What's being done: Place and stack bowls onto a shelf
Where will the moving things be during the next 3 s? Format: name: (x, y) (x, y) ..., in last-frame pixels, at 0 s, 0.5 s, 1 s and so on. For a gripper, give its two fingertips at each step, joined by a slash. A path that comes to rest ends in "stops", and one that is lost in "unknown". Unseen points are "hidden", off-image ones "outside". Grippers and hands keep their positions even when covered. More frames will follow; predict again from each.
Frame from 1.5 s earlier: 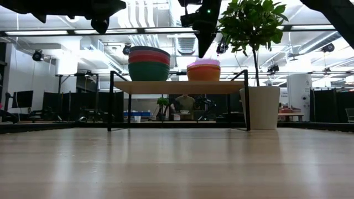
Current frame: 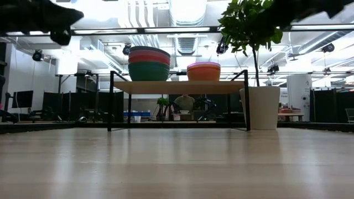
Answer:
robot's left gripper: (83, 13)/(83, 13) (87, 24)/(87, 24) (95, 49)/(95, 49) (97, 54)/(97, 54) stops
robot's right gripper: (243, 24)/(241, 26) (282, 24)/(278, 26) (300, 35)/(294, 36) (298, 42)/(292, 44) stops

